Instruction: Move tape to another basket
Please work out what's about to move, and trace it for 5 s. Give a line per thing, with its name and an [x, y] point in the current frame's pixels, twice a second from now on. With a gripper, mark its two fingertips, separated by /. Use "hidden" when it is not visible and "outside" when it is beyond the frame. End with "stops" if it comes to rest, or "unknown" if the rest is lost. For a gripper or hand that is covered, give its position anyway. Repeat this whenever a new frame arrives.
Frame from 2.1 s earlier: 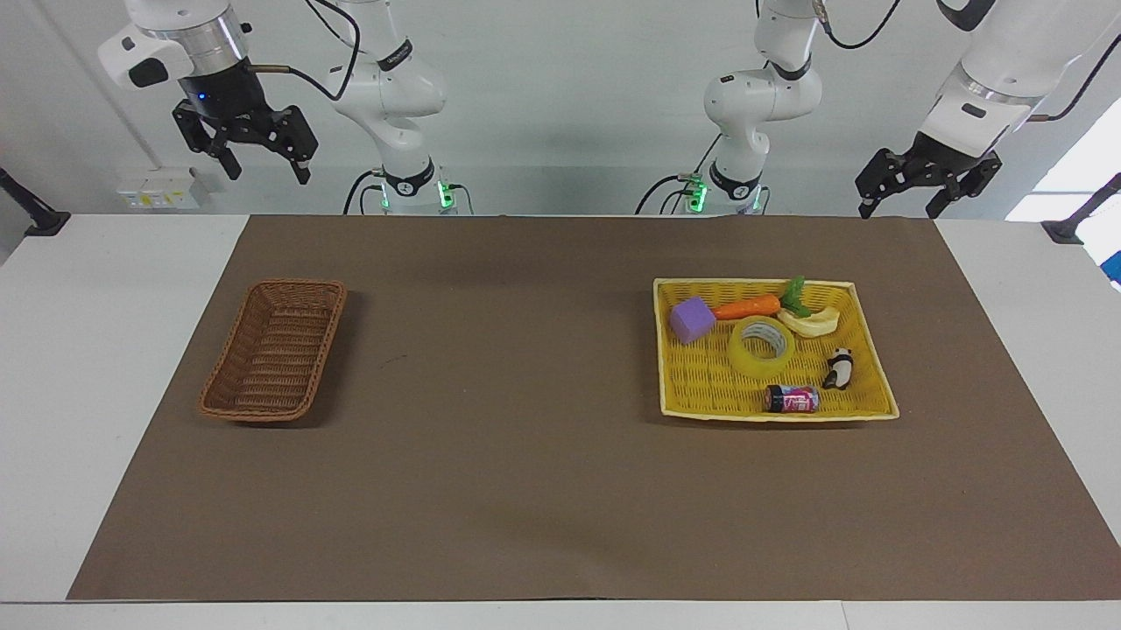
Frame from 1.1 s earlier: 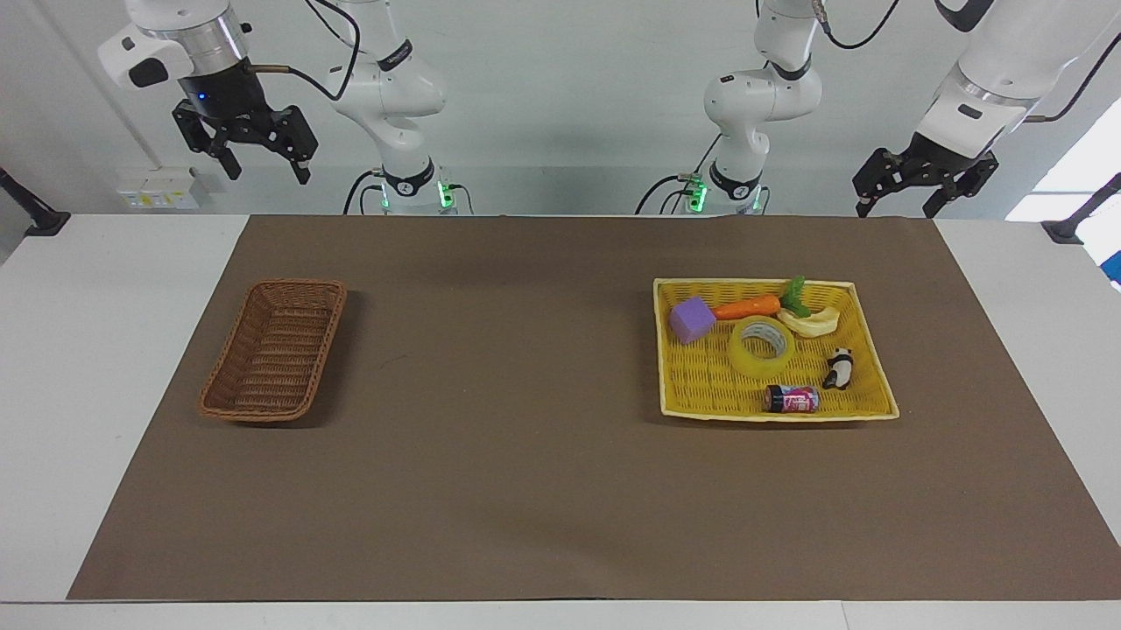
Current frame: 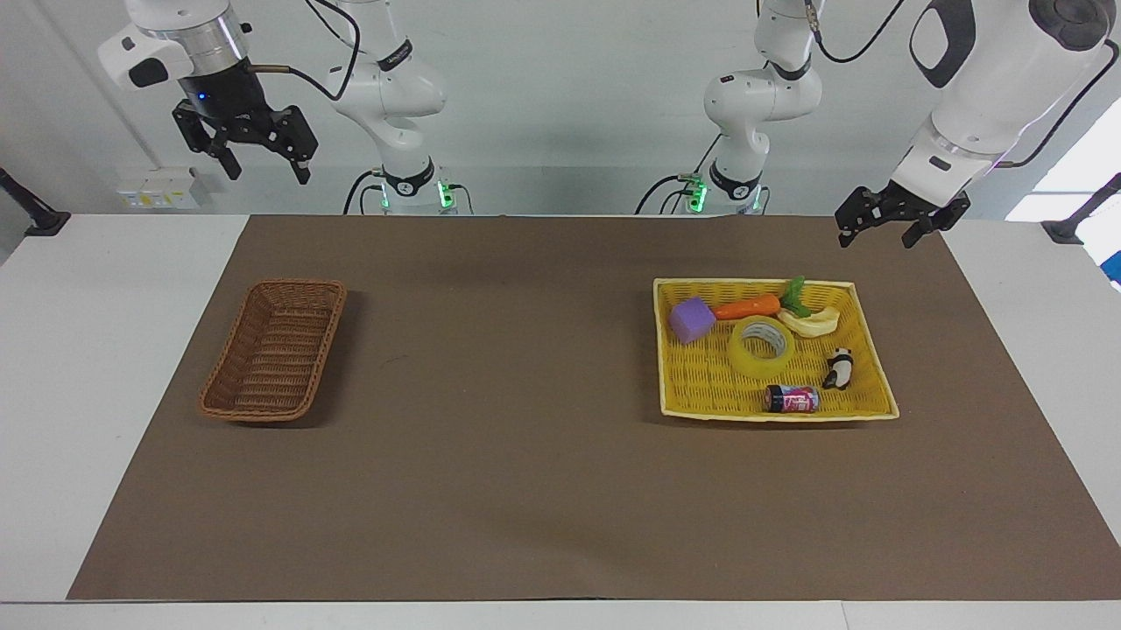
yellow tape roll: [762, 347] [762, 347] [762, 347] [762, 347] [762, 347] [762, 347] [764, 346] [774, 339] [790, 315] [793, 281] [753, 263]
robot's left gripper: [847, 242]/[906, 242] [829, 279]/[884, 279] [810, 307]/[862, 307] [786, 337]/[836, 339] [775, 347]/[822, 348] [768, 346]/[813, 347] [776, 351]/[793, 351] [791, 347]/[802, 347] [808, 322]/[820, 322] [817, 279]/[830, 279] [777, 270]/[789, 269]

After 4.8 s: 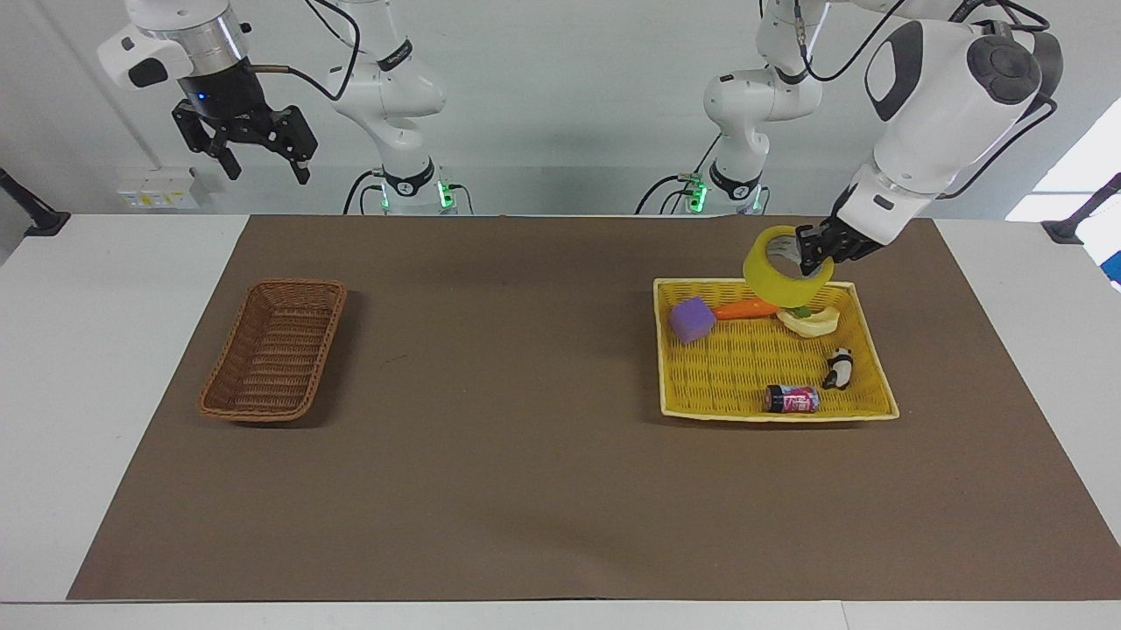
yellow tape roll: [788, 266] [704, 258] [622, 238] [555, 222] [516, 208] [501, 208] [493, 222] [478, 232] [376, 273] [303, 331] [290, 332]
robot's left gripper: [805, 271]/[818, 271] [723, 266]/[735, 265] [635, 244]/[646, 244] [572, 231]/[583, 233] [532, 219]/[544, 222] [517, 220]/[529, 223] [506, 213]/[538, 221] [526, 208]/[573, 217] [640, 265]/[680, 258] [736, 294]/[780, 285] [806, 279]/[861, 277]
robot's right gripper: [238, 175]/[302, 179] [268, 178]/[331, 178] [361, 216]/[417, 206] [434, 221]/[481, 202] [476, 237]/[518, 215] [482, 233]/[510, 218] [485, 233]/[486, 233] [471, 241]/[471, 241] [364, 283]/[364, 283] [294, 339]/[294, 339] [280, 340]/[280, 340]

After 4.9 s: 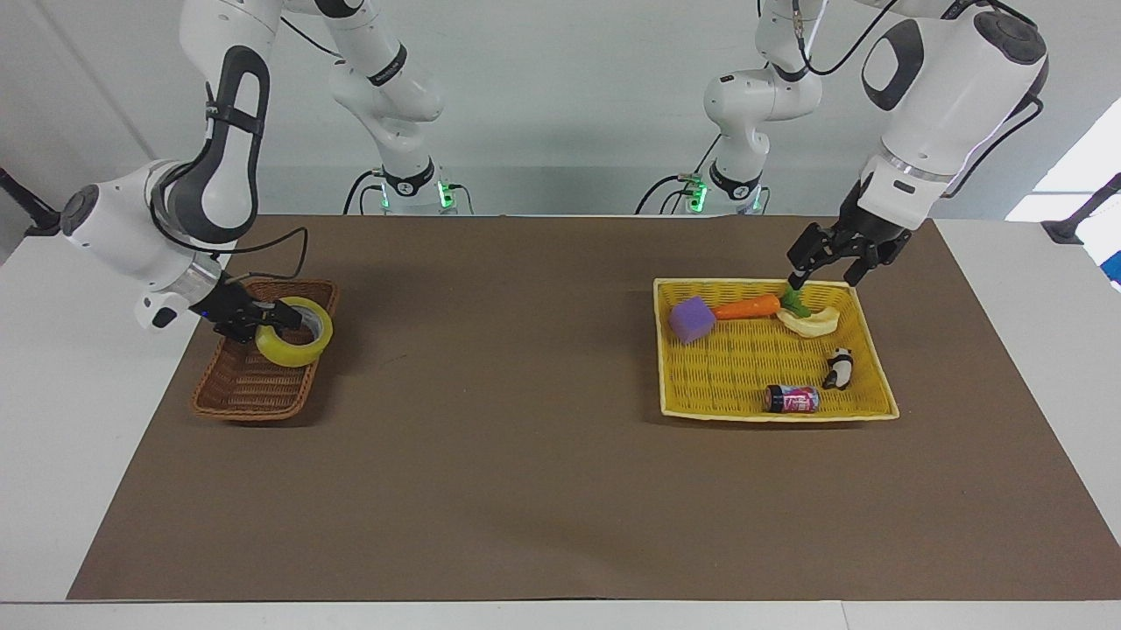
yellow tape roll: [294, 331] [278, 335] [273, 335] [273, 336] [265, 346] stops
robot's left gripper: [797, 286]/[848, 283] [829, 252]/[889, 257] [841, 230]/[902, 235] [850, 221]/[911, 226] [854, 223]/[916, 228] [860, 209]/[923, 213] stops
robot's right gripper: [284, 340]/[284, 340] [273, 346]/[273, 346] [263, 341]/[263, 341] [263, 347]/[268, 345] [225, 356]/[261, 343] [194, 347]/[246, 345] [245, 296]/[294, 306] [293, 249]/[343, 262] [267, 188]/[323, 197] [249, 189]/[309, 194] [241, 178]/[303, 183]

